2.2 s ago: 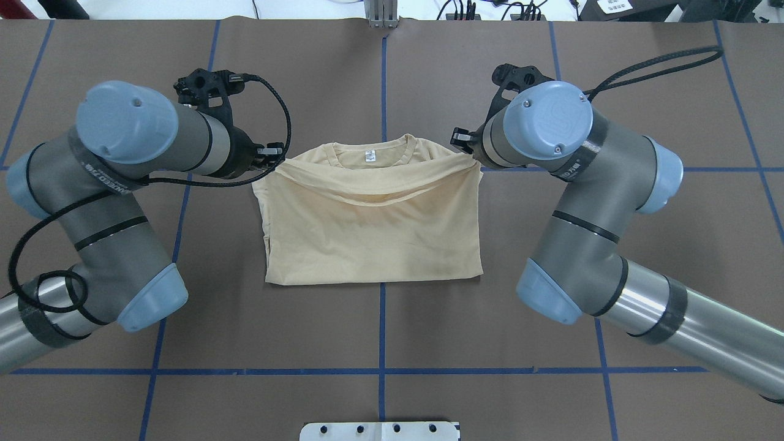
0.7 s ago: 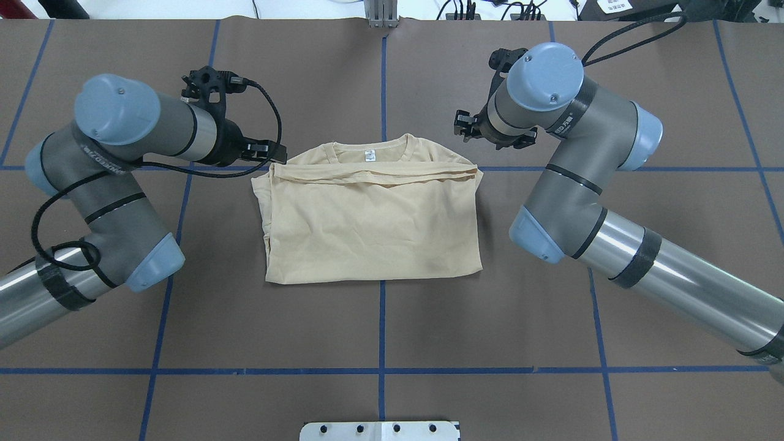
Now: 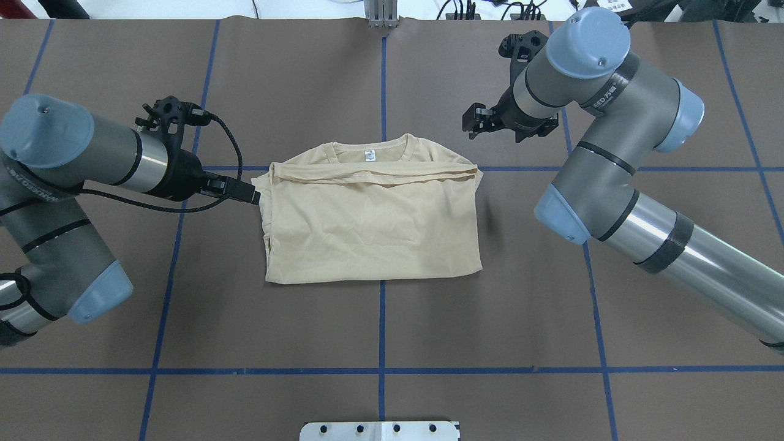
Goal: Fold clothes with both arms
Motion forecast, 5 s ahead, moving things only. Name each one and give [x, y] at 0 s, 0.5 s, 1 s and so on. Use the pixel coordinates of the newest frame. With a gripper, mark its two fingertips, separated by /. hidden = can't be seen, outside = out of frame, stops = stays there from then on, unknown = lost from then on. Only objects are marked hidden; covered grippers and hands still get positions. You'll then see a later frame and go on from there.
cream T-shirt: [371, 213] [371, 213] [371, 213] [371, 213] [371, 213] [367, 212] [362, 211] [356, 210] [348, 205] [330, 180] [312, 159]
robot's left gripper: [220, 190]/[259, 198] [219, 195]/[257, 203] [230, 223]/[269, 229] [250, 261]/[288, 264] [263, 273]/[290, 275] [268, 277]/[291, 279] [278, 276]/[279, 276] [253, 244]/[254, 245] [232, 174]/[234, 175] [242, 107]/[243, 107] [235, 70]/[243, 73]
robot's right gripper: [471, 136]/[514, 139] [469, 140]/[512, 132] [495, 148]/[538, 136] [511, 147]/[555, 129] stops

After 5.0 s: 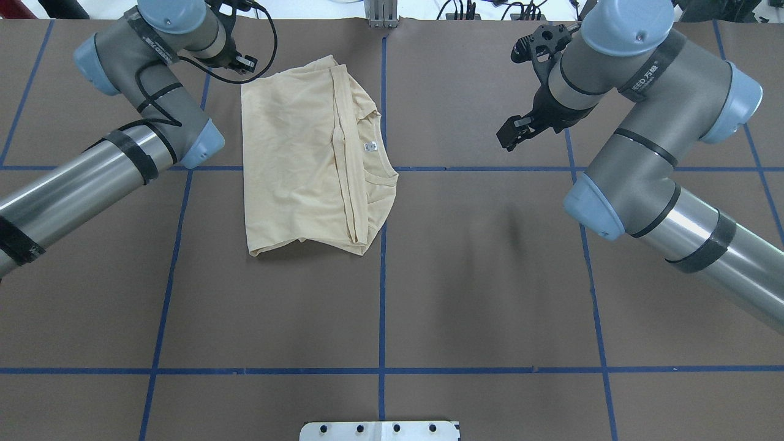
cream T-shirt: [311, 158] [311, 158] [311, 158] [311, 158] [311, 158] [311, 158] [311, 158] [321, 165] [343, 180] [364, 195] [368, 200]
robot's left gripper: [231, 68]/[242, 72] [193, 64]/[231, 80] [191, 69]/[230, 84] stops
robot's right gripper: [508, 147]/[551, 130] [453, 151]/[498, 146] [392, 152]/[434, 156] [379, 157]/[409, 160] [379, 167]/[401, 169] [380, 175]/[400, 176] [383, 179]/[397, 179] [394, 181]/[395, 181] [429, 208]/[430, 208] [443, 233]/[444, 233] [418, 218]/[454, 217]

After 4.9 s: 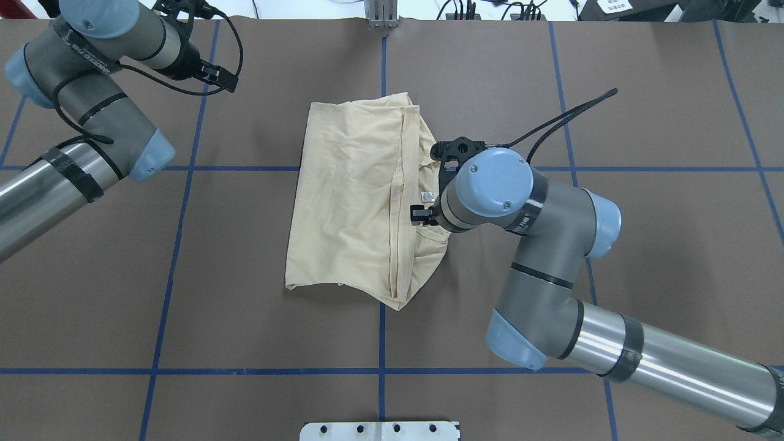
robot's right gripper: [428, 224]/[455, 223] [388, 198]/[433, 197] [383, 192]/[426, 189] [388, 196]/[431, 190] [389, 193]/[432, 187] [391, 195]/[433, 188] [398, 198]/[439, 190] [424, 203]/[465, 191] [446, 206]/[488, 192] [408, 209]/[453, 201] [383, 242]/[427, 237]

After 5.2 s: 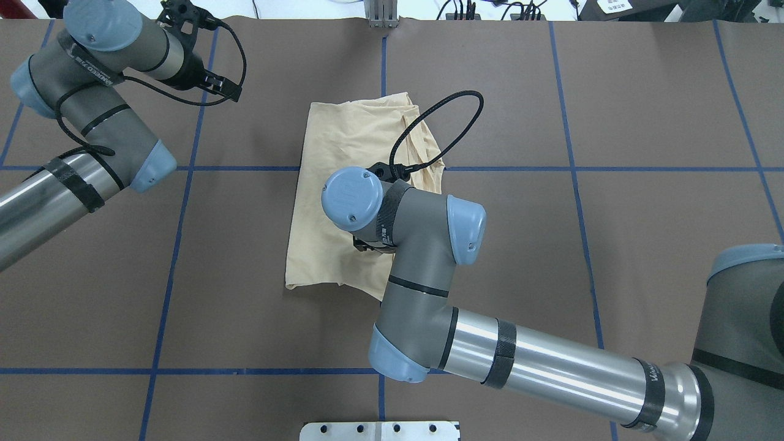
robot's right gripper: [383, 247]/[427, 242] [397, 255]/[440, 247] [419, 260]/[462, 249] [454, 266]/[498, 254] [429, 239]/[474, 229] [409, 226]/[451, 217] [425, 224]/[467, 213] [455, 214]/[497, 199] [438, 190]/[480, 179] [411, 182]/[452, 175] [415, 193]/[455, 184]

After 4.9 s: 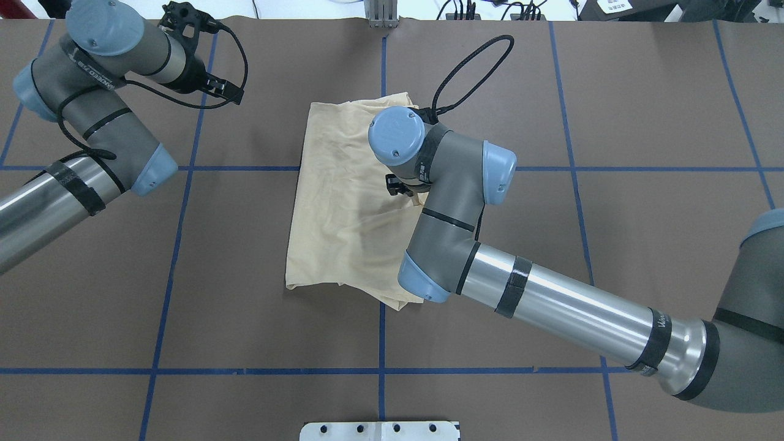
robot's left gripper: [202, 86]/[239, 100] [203, 88]/[241, 103] [204, 88]/[242, 102] [228, 101]/[267, 107] [268, 183]/[307, 183] [286, 251]/[325, 248] [299, 269]/[322, 267] [305, 278]/[322, 277] [301, 285]/[323, 284] [303, 292]/[324, 290] [307, 292]/[325, 290]
robot's right gripper: [412, 192]/[453, 184] [439, 184]/[479, 171] [467, 173]/[507, 158] [493, 159]/[538, 148] [507, 173]/[554, 172] [507, 193]/[552, 199] [505, 197]/[550, 203] [504, 198]/[549, 204] stops

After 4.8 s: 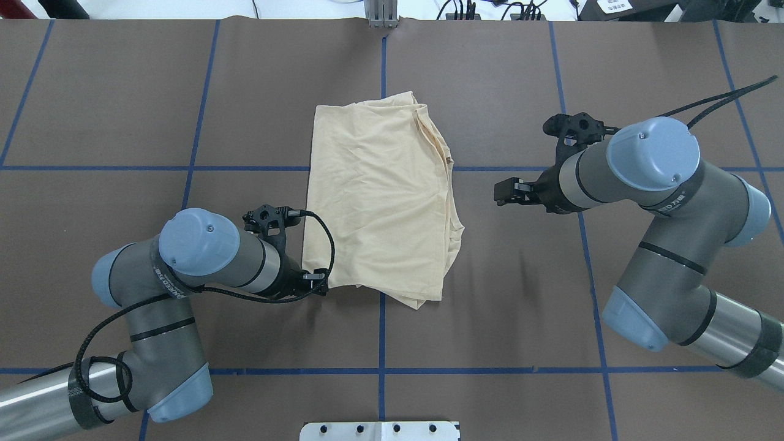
robot's right gripper: [500, 201]/[545, 207] [499, 202]/[544, 208] [498, 203]/[543, 209] [477, 216]/[521, 226] [430, 236]/[473, 251] [416, 239]/[453, 251] [430, 244]/[464, 252] [432, 249]/[460, 255] [433, 251]/[456, 256] [439, 253]/[446, 255] [442, 254]/[443, 254]

